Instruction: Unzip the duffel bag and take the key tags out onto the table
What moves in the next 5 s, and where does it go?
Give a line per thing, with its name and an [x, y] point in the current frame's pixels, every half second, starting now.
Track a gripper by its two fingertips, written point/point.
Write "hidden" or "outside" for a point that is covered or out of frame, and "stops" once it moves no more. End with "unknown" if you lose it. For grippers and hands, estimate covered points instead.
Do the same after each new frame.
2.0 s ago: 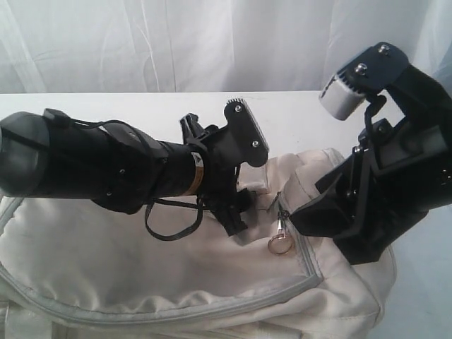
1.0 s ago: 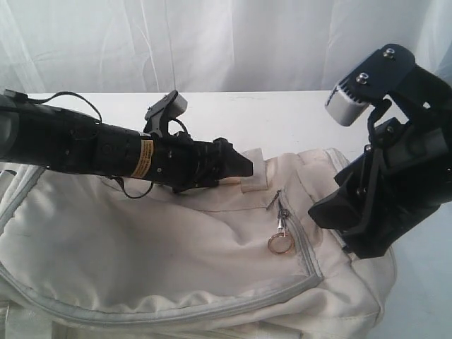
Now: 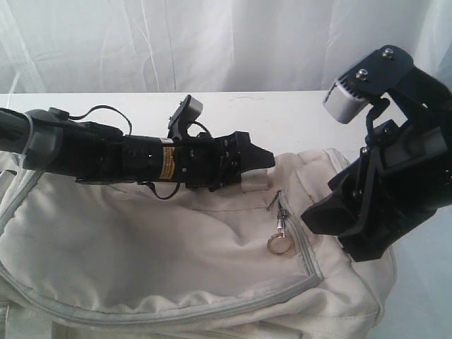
robot's left gripper: [259, 180]/[282, 160] [279, 158]/[280, 156] [278, 109]/[280, 107] [280, 104]/[281, 102] stops
robot's right gripper: [306, 221]/[331, 189] [314, 245]/[337, 210] [284, 243]/[297, 218] [263, 231]/[286, 215] [258, 221]/[284, 213] [262, 208]/[279, 203] [280, 230]/[280, 229] [286, 211]/[296, 197] [277, 242]/[276, 189] [273, 258]/[272, 208] [276, 250]/[275, 226]

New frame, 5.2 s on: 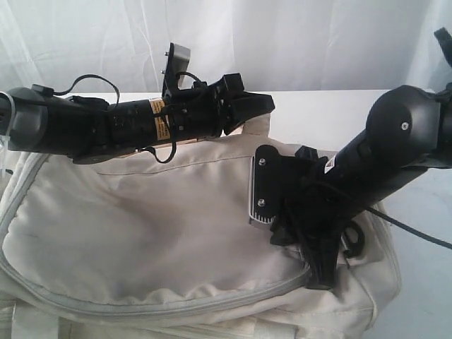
robot's left gripper: [281, 106]/[282, 104] [281, 105]/[282, 103] [281, 105]/[282, 103] [281, 105]/[282, 103] [281, 104]/[282, 102] [280, 102]/[281, 100] [282, 93]/[283, 91] stops
robot's right gripper: [276, 241]/[276, 232] [280, 194]/[280, 193] [301, 222]/[301, 221] [314, 244]/[314, 234] [301, 261]/[286, 207] [289, 271]/[272, 222] [293, 256]/[285, 233] [297, 226]/[297, 225] [312, 234]/[311, 226] [296, 246]/[286, 195] [303, 263]/[288, 219]

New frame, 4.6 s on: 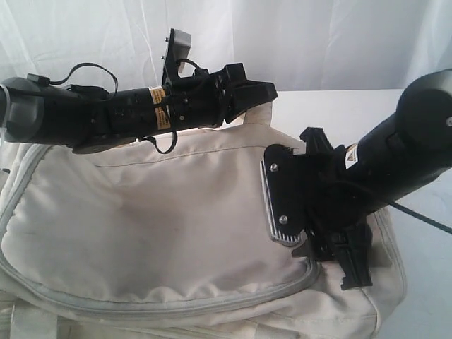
robot's left gripper: [284, 94]/[285, 92] [284, 95]/[285, 93] [284, 95]/[285, 93] [284, 94]/[286, 92] [285, 93]/[287, 92] [286, 92]/[287, 90] [283, 84]/[284, 82] [279, 80]/[281, 78] [276, 78]/[290, 64] [284, 136]/[300, 148] [251, 142]/[265, 149]
robot's right gripper: [297, 252]/[285, 201] [304, 261]/[291, 224] [306, 257]/[296, 230] [312, 272]/[302, 240] [326, 338]/[312, 299] outside/[273, 307] outside/[282, 305] outside/[297, 327] outside outside/[266, 321] outside/[266, 304]

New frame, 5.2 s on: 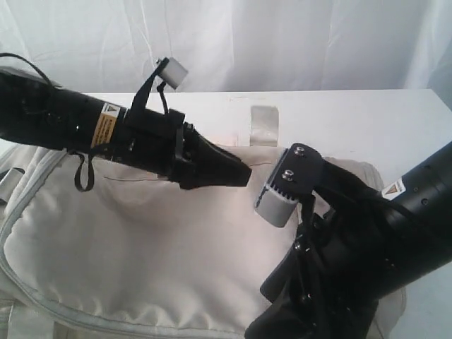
robot's left gripper: [243, 175]/[256, 182] [255, 274]/[268, 294] [267, 311]/outside outside outside outside outside outside outside outside outside
robot's right gripper: outside/[264, 296] [296, 282]/[313, 244] [326, 229]/[345, 196] [334, 202]/[357, 170] [335, 202]/[358, 171] [320, 219]/[348, 197] [302, 255]/[331, 235] [306, 262]/[311, 260] [301, 239]/[302, 238] [333, 228]/[334, 227] [355, 207]/[356, 206]

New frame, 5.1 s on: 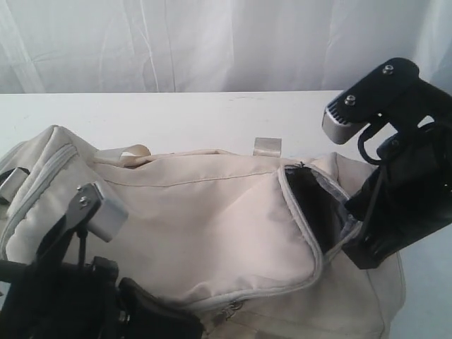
cream duffel bag: [198, 250] [195, 247] [195, 248] [195, 249] [199, 246] [217, 238] [237, 231] [242, 226] [246, 222] stops
robot's left gripper: outside [171, 299]/[173, 303] [151, 253]/[154, 256] [154, 263]/[156, 266] [148, 246]/[151, 249] [125, 220]/[128, 222] [105, 212]/[109, 213] [65, 184]/[68, 185] [68, 188]/[71, 190] [68, 188]/[71, 191] [56, 177]/[59, 179]
robot's right gripper: [356, 206]/[357, 205] [339, 176]/[340, 175] [279, 219]/[300, 149] [226, 320]/[224, 245] [253, 269]/[253, 266] [311, 217]/[311, 214] [353, 155]/[354, 153] [337, 112]/[342, 109] [246, 169]/[270, 117] [141, 231]/[158, 161] [145, 214]/[146, 211]

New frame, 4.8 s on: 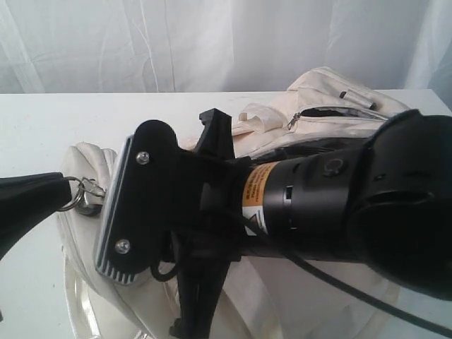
cream duffel bag: [245, 222] [244, 222] [223, 225] [219, 226] [202, 212] [195, 212] [192, 217] [189, 222] [189, 215] [189, 208] [189, 201]
robot's left gripper: [64, 183]/[68, 186] [36, 186]/[40, 187] outside outside/[6, 164] [6, 160]/[56, 174] outside/[11, 160] outside/[37, 209] [9, 230]/[57, 245] [10, 248]/[57, 262] [15, 247]/[61, 262] [21, 246]/[67, 263]
robot's right gripper: [140, 235]/[147, 201] [159, 209]/[159, 206] [201, 222]/[201, 219] [198, 235]/[199, 231] [143, 127]/[145, 126] [83, 45]/[119, 27] [163, 172]/[178, 118] [189, 181]/[189, 145] [181, 50]/[181, 49] [178, 54]/[179, 53] [197, 38]/[225, 50]

